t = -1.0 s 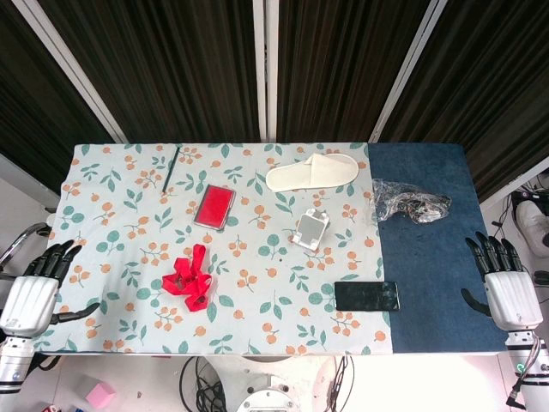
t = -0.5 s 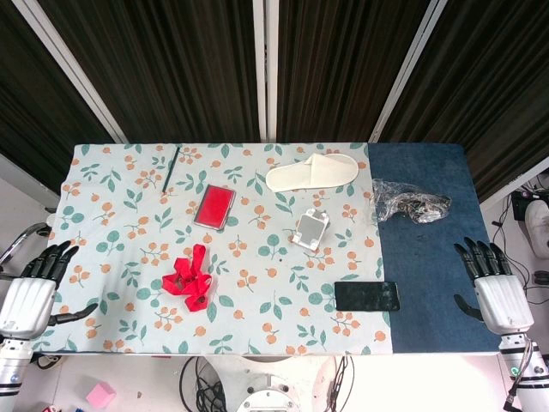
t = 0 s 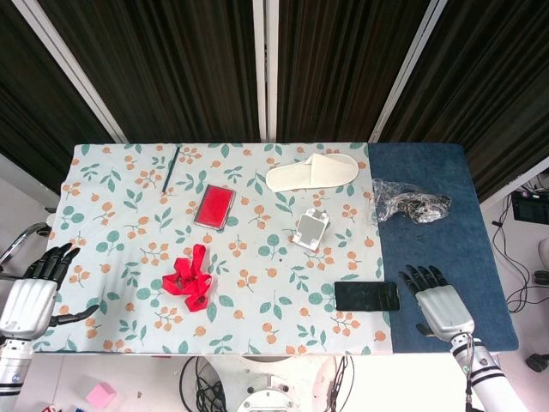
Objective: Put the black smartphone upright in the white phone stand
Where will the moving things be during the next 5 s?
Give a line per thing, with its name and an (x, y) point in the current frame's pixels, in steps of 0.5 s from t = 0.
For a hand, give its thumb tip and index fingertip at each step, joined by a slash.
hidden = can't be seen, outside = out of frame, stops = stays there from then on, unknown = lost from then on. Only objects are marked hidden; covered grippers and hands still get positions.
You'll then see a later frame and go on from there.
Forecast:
black smartphone: (367, 296) (367, 296) (367, 296) (367, 296) (367, 296) (367, 294) (371, 291) (370, 273) (360, 237) (342, 229) (324, 224)
right robot hand: (417, 325)/(399, 272) (380, 324)/(365, 273) (374, 316)/(361, 271) (371, 314)/(360, 277) (371, 312)/(360, 277) (371, 309)/(361, 276) (376, 307)/(366, 273) (377, 290)/(364, 254) (366, 254)/(338, 234) (357, 236)/(317, 230) (340, 227)/(299, 227)

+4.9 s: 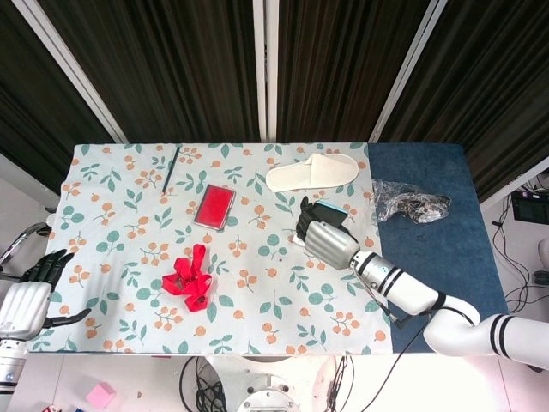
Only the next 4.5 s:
black smartphone: (325, 224) (318, 223) (310, 220) (310, 221) (310, 222) (309, 223) (310, 223) (311, 222) stops
right robot hand: (341, 227)/(300, 227) (334, 225)/(294, 227) (327, 221)/(288, 224) (327, 222)/(289, 225) (327, 223)/(289, 225) (326, 224)/(289, 226) (327, 225)/(289, 227) (328, 224)/(286, 223) (335, 222)/(284, 218) (342, 224)/(302, 210)

